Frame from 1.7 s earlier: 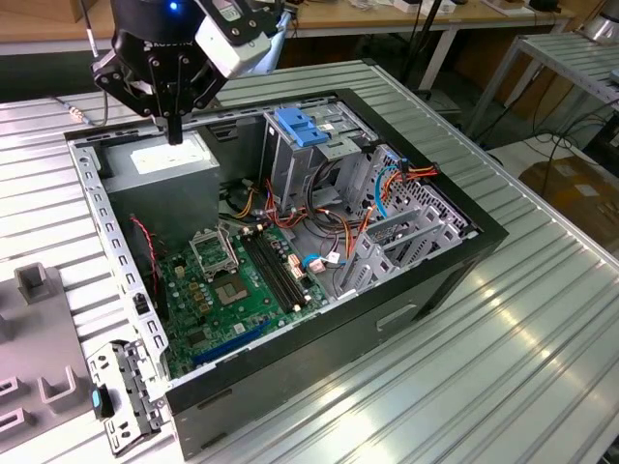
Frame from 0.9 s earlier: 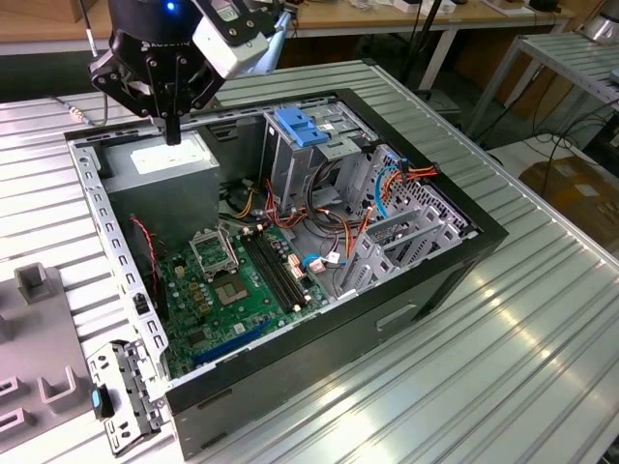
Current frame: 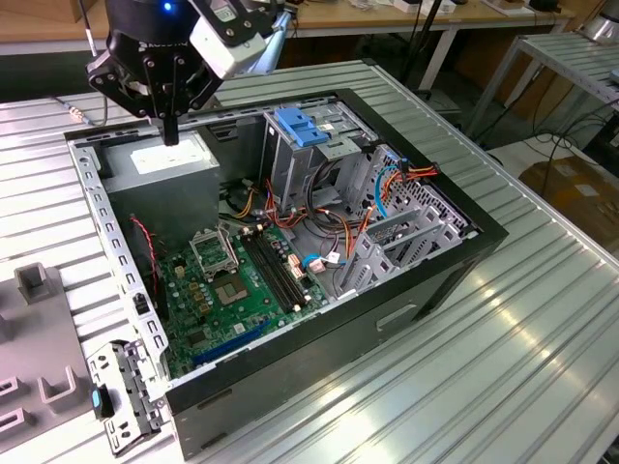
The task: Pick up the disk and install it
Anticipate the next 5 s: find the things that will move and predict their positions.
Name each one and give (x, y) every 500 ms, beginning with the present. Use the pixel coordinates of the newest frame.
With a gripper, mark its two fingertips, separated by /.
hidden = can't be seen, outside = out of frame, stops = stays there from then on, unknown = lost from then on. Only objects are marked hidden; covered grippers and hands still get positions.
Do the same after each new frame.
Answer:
gripper: (173, 143)/(172, 143) (172, 143)/(171, 143) (170, 143)/(170, 144) (169, 144)/(168, 144) (166, 145)/(166, 145) (165, 146)/(164, 146) (163, 146)/(163, 146) (162, 147)/(162, 147) (161, 147)/(160, 147) (157, 148)/(157, 148) (153, 150)/(152, 150)

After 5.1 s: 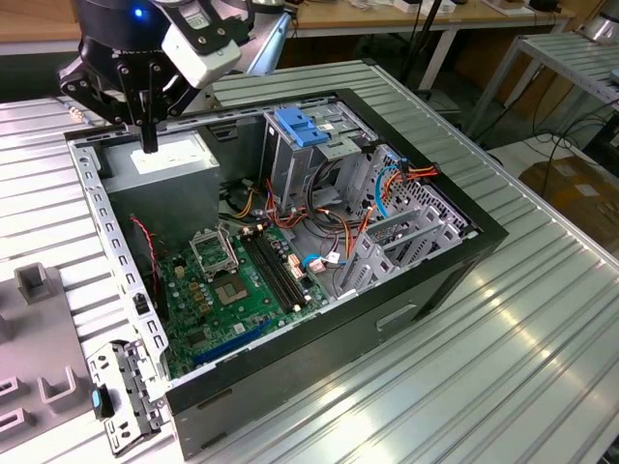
gripper: (152, 150)/(151, 150) (149, 151)/(148, 151) (146, 152)/(146, 152) (144, 153)/(143, 153) (141, 153)/(140, 153) (138, 154)/(137, 154) (135, 155)/(134, 155) (132, 156)/(132, 156) (130, 156)/(130, 156) stops

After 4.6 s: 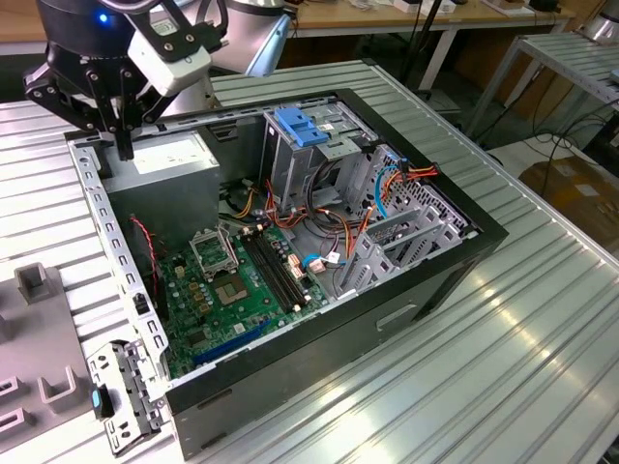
gripper: (128, 157)/(128, 157) (127, 158)/(126, 158) (125, 158)/(124, 158) (123, 158)/(123, 159) (121, 159)/(120, 159) (117, 160)/(116, 160) (108, 162)/(107, 162) (100, 163)/(99, 163) (90, 164)/(89, 164) (81, 165)/(81, 165) (72, 166)/(71, 166)

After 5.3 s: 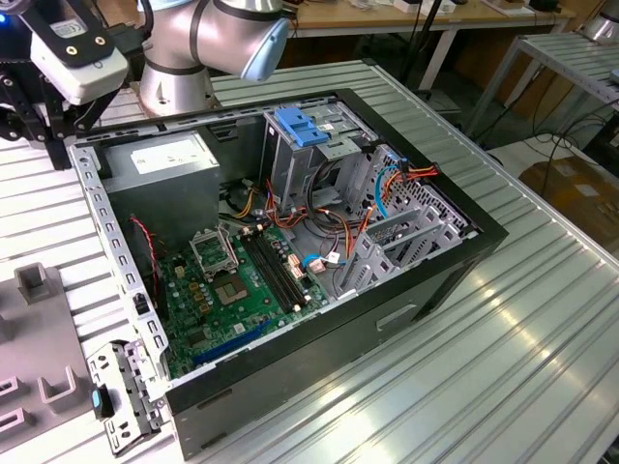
gripper: (66, 167)/(66, 167) (57, 169)/(56, 169) (50, 170)/(50, 170) (43, 171)/(42, 171) (37, 172)/(37, 172) (30, 174)/(29, 174) (22, 175)/(21, 175) (15, 176)/(14, 176) (6, 178)/(5, 178) outside outside

